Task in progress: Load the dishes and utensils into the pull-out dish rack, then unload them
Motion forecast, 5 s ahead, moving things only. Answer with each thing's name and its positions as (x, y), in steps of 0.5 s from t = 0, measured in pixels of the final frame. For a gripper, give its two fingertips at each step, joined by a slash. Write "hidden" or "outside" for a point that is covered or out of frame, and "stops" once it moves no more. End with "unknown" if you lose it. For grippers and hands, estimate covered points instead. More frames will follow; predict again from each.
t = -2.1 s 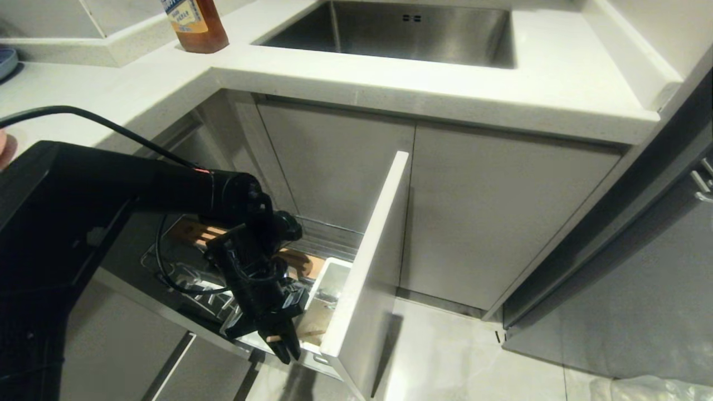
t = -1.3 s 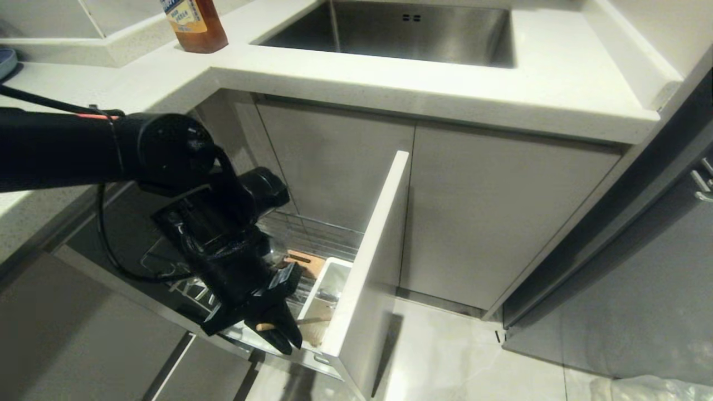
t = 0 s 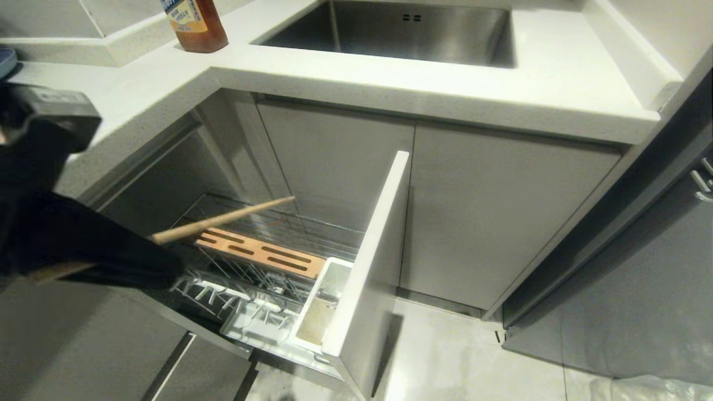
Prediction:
robot's left gripper: (172, 281)/(178, 276) outside/(3, 140) outside outside outside outside outside outside outside outside outside

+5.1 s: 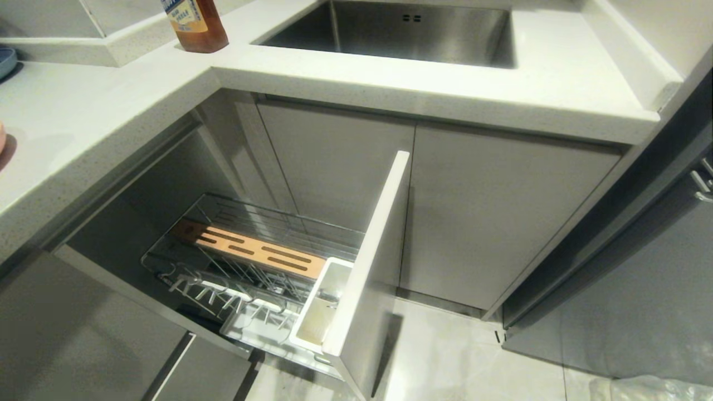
pull-out dish rack drawer: (292, 278) (292, 278) (292, 278) (292, 278) (292, 278) (292, 278) (292, 278) (292, 278) (278, 274) (252, 264) (226, 255)
robot's left gripper: outside outside outside (216, 192)/(217, 192) (254, 223)/(255, 223) (303, 227)/(304, 227) (374, 316)/(375, 316) (390, 341)/(392, 342) (366, 320)/(368, 320) (306, 292)/(307, 292) (218, 259)/(220, 259)

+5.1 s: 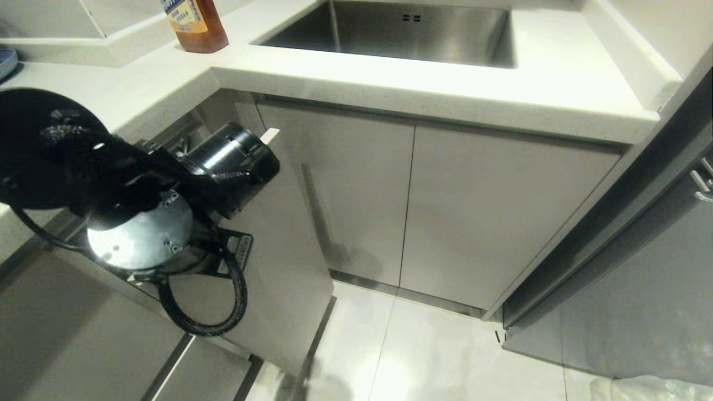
pull-out dish rack drawer: (223, 254) (193, 241) (184, 236) (184, 236) (184, 236) (184, 236) (184, 236) (193, 241) (202, 247) (217, 266) (227, 278)
robot's left gripper: (205, 256)/(207, 256) (162, 243)/(163, 244) (178, 231)/(180, 231) outside outside outside outside outside stops

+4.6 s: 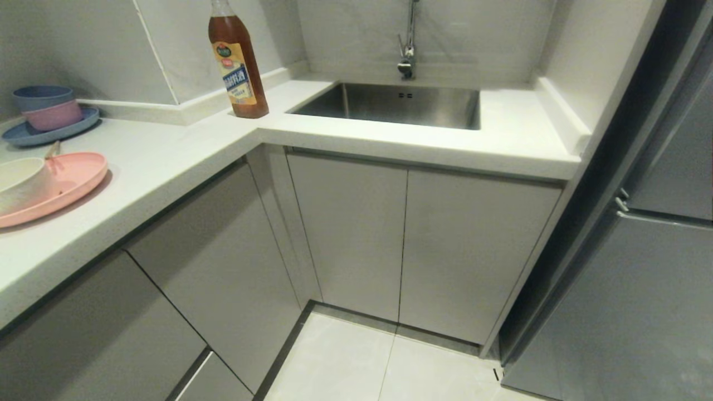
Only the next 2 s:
pull-out dish rack drawer: (219, 270) (229, 280) (239, 290) (245, 296) (245, 296)

